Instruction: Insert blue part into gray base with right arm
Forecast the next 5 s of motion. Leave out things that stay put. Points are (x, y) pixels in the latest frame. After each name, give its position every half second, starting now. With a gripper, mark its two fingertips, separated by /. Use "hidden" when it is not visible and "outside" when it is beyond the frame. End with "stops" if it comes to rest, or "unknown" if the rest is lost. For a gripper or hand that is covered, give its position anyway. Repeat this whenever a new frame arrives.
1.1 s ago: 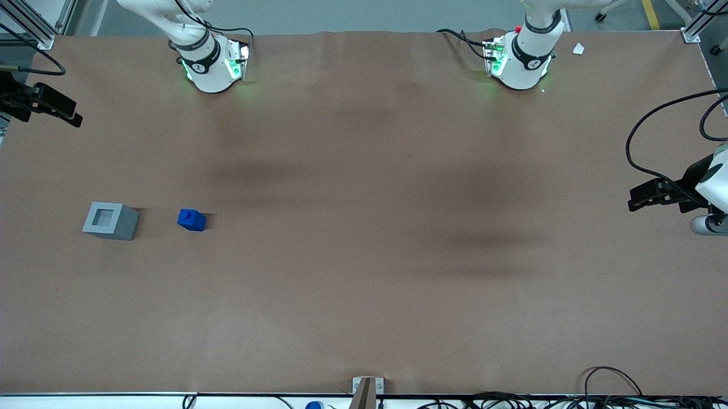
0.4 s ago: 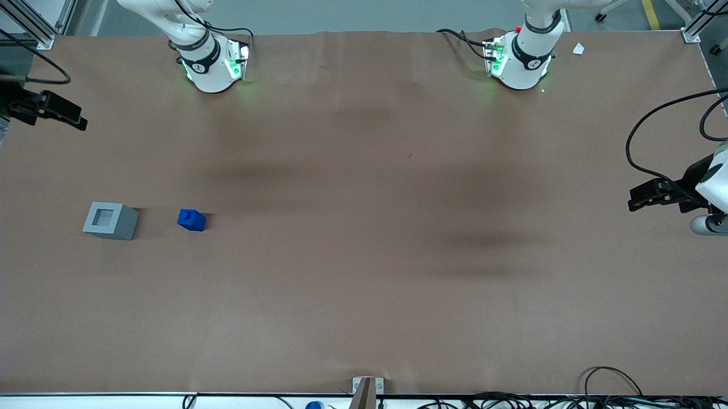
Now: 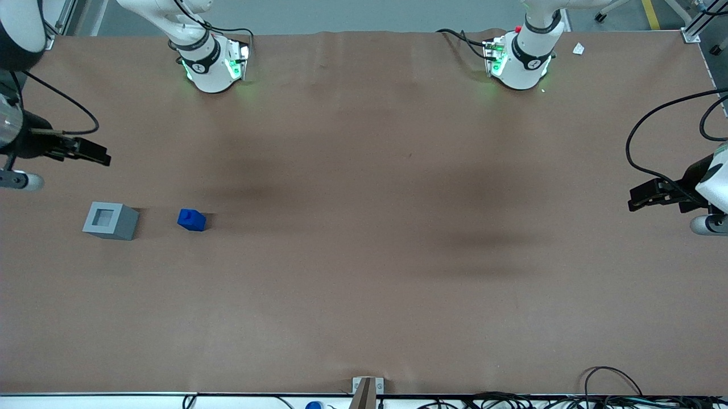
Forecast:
blue part: (191, 219) (191, 219) (191, 219) (191, 219) (191, 219) (192, 220) (190, 220) (168, 217) (113, 213) (93, 212) (98, 214)
gripper: (67, 157)/(108, 161) (105, 182)/(141, 185) (141, 205)/(173, 208) (162, 210)/(192, 212) (172, 217)/(201, 219) (178, 218)/(199, 220) (181, 218)/(197, 220) (156, 215)/(173, 217) (98, 211)/(114, 212) (78, 211)/(96, 212) (83, 213)/(100, 213)

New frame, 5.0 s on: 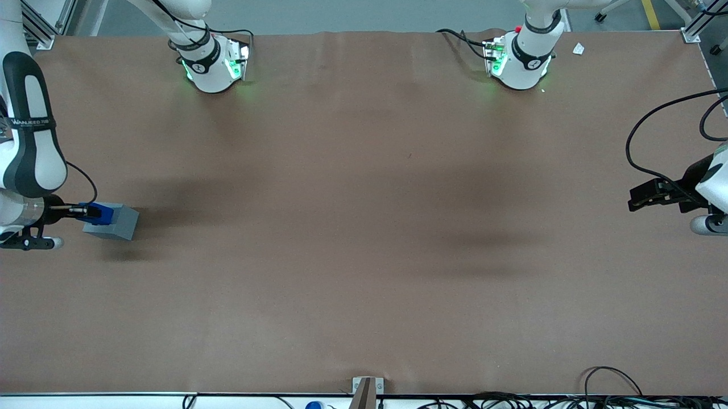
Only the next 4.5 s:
gripper: (83, 213)/(100, 213) (82, 212)/(99, 213) (80, 212)/(97, 213) (79, 213)/(96, 215) (84, 216)/(100, 218) (84, 217)/(109, 219) (71, 216)/(101, 219) (40, 187)/(76, 191) (50, 138)/(93, 142) (39, 131)/(85, 134)

